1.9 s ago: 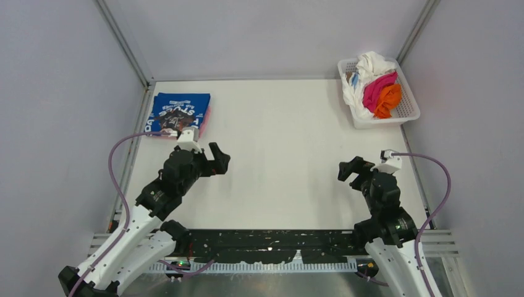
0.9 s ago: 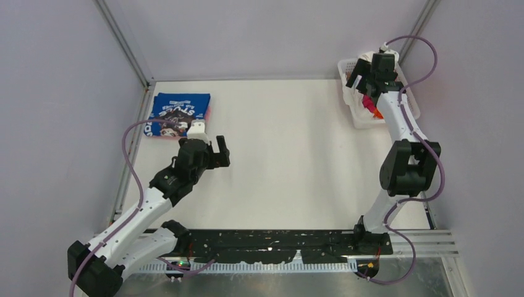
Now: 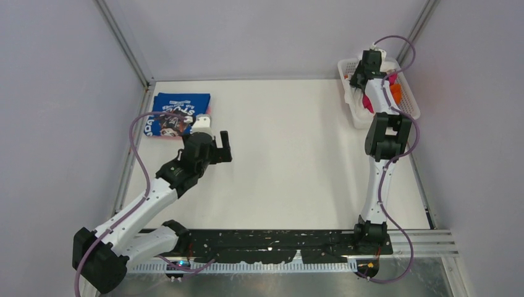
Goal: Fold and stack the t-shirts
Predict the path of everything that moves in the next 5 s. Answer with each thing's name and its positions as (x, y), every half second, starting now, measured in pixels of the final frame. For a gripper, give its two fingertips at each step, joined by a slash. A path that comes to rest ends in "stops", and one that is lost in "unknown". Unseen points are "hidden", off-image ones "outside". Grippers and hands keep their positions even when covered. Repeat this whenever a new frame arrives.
white t-shirt with brushstroke print: (364, 81) (360, 84) (375, 46) (315, 97) (264, 147) (276, 162) (277, 162) (277, 162) (278, 160) (281, 157) (278, 153)
robot's left gripper: (204, 148)/(229, 147) (204, 146)/(229, 145) (204, 147)/(228, 146) (196, 151)/(220, 148) (185, 159)/(208, 153) (200, 166)/(223, 161) (243, 200)/(263, 209) (255, 203)/(266, 210) (256, 197)/(257, 197) (229, 179)/(229, 179) (222, 178)/(222, 178)
robot's right gripper: (354, 82)/(362, 85) (366, 58)/(367, 58) outside (328, 22)/(329, 22) (279, 99)/(280, 99) (294, 122)/(317, 121) (331, 136)/(355, 144) (330, 153)/(353, 161) (329, 159)/(352, 166) (320, 174)/(338, 179) (317, 166)/(320, 167)

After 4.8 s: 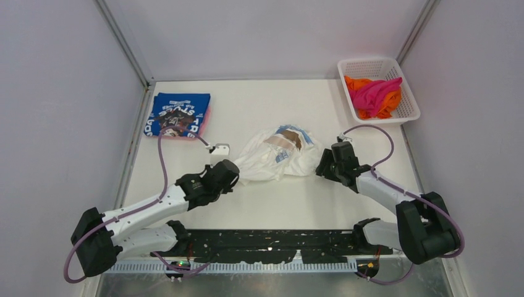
white t-shirt with brushstroke print: (278, 157) (276, 144) (281, 151) (285, 176) (280, 169) (285, 159) (283, 159) (282, 158) (281, 156) (280, 152) (279, 150)
robot's left gripper: (225, 180)/(225, 180) (213, 155)/(214, 155) (162, 125)/(162, 125) (139, 131)/(140, 132) (184, 95)/(185, 95) (201, 100)/(223, 98) (213, 128)/(235, 123) (221, 169)/(241, 164) (209, 152)/(229, 142) (205, 146)/(225, 137) (221, 174)/(241, 167)
robot's right gripper: (317, 170)/(328, 174) (323, 146)/(324, 146) (385, 114)/(386, 113) (421, 141)/(422, 140) (362, 94)/(363, 94) (298, 103)/(319, 107) (305, 121)/(327, 125) (309, 164)/(330, 168) (299, 147)/(320, 151) (307, 139)/(329, 144) (306, 177)/(324, 183)

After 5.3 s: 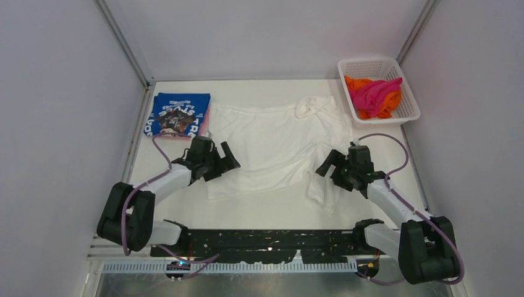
robot's left gripper: (220, 174)/(238, 165) (215, 167)/(234, 157) (201, 170)/(221, 160) (194, 198)/(208, 189) (203, 190)/(211, 185) (209, 193)/(216, 189) (210, 196)/(219, 193) (218, 193)/(218, 192) (189, 174)/(190, 174) (194, 173)/(195, 173) (197, 172)/(198, 172)
robot's right gripper: (317, 172)/(335, 182) (332, 160)/(348, 173) (349, 155)/(368, 167) (351, 162)/(371, 175) (351, 162)/(371, 176) (352, 163)/(372, 176) (352, 163)/(372, 177) (354, 163)/(374, 177) (329, 181)/(352, 190) (324, 207)/(342, 211) (321, 212)/(334, 216)

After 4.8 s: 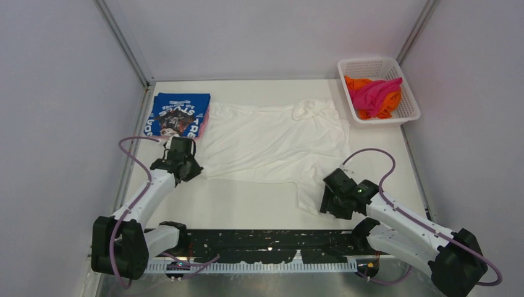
white t-shirt with brushstroke print: (278, 148) (278, 148) (276, 140) (274, 120) (294, 172) (291, 176) (280, 183) stops
robot's left gripper: (197, 172)/(197, 172) (197, 171)/(197, 171) (194, 147)/(194, 147) (153, 99)/(154, 99) (92, 119)/(92, 119) (149, 96)/(150, 96) (201, 117)/(210, 114) (202, 119)/(223, 110) (219, 154)/(239, 148) stops
robot's right gripper: (321, 212)/(336, 216) (323, 211)/(325, 211) (326, 154)/(327, 155) (395, 90)/(396, 90) outside (446, 60)/(447, 61) (334, 98)/(340, 99) (313, 101)/(336, 106) (304, 125)/(324, 131) (298, 115)/(316, 123) (293, 88)/(311, 95)

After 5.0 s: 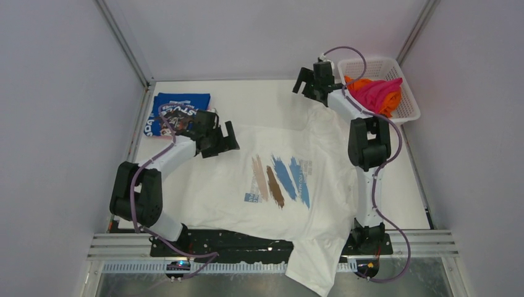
white t-shirt with brushstroke print: (277, 185) (277, 185) (277, 185) (277, 185) (277, 185) (277, 184) (279, 173) (280, 165) stops
robot's left gripper: (218, 153)/(238, 147) (218, 155)/(239, 149) (217, 155)/(238, 149) (217, 151)/(238, 145) (216, 146)/(237, 140) (216, 148)/(237, 142) (218, 139)/(238, 132) (220, 132)/(238, 122) (217, 121)/(235, 111) (205, 121)/(227, 112) (200, 201)/(224, 195)
robot's right gripper: (293, 89)/(312, 96) (302, 118)/(321, 124) (287, 105)/(305, 111) (293, 104)/(312, 109) (310, 132)/(331, 135) (310, 135)/(330, 138) (307, 118)/(326, 122) (306, 104)/(324, 109) (306, 100)/(323, 106) (310, 103)/(331, 107) (311, 167)/(333, 170)

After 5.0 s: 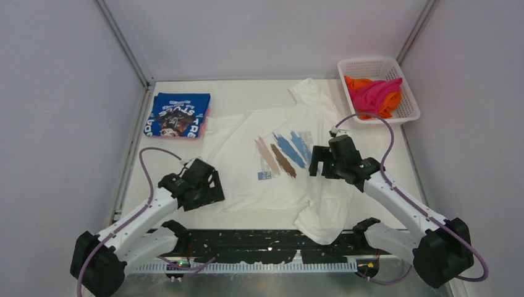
white t-shirt with brushstroke print: (281, 161) (281, 161) (280, 160) (278, 159) (278, 159) (278, 159) (278, 163) (277, 160) (277, 151) (276, 145) (276, 144)
robot's left gripper: (198, 205)/(221, 198) (203, 214)/(209, 209) (197, 199)/(197, 199) (195, 196)/(195, 195) (196, 196)/(196, 195) (195, 195)/(196, 195) (194, 204)/(194, 203) (198, 186)/(198, 186) (197, 164)/(198, 164) (198, 155)/(198, 155) (187, 148)/(205, 134)
robot's right gripper: (310, 169)/(333, 172) (309, 172)/(332, 174) (311, 178)/(334, 177) (294, 225)/(310, 211) (309, 246)/(321, 236) (316, 238)/(317, 238) (320, 244)/(321, 244) (315, 202)/(316, 201) (319, 165)/(319, 165) (320, 141)/(321, 141) (307, 124)/(324, 110)

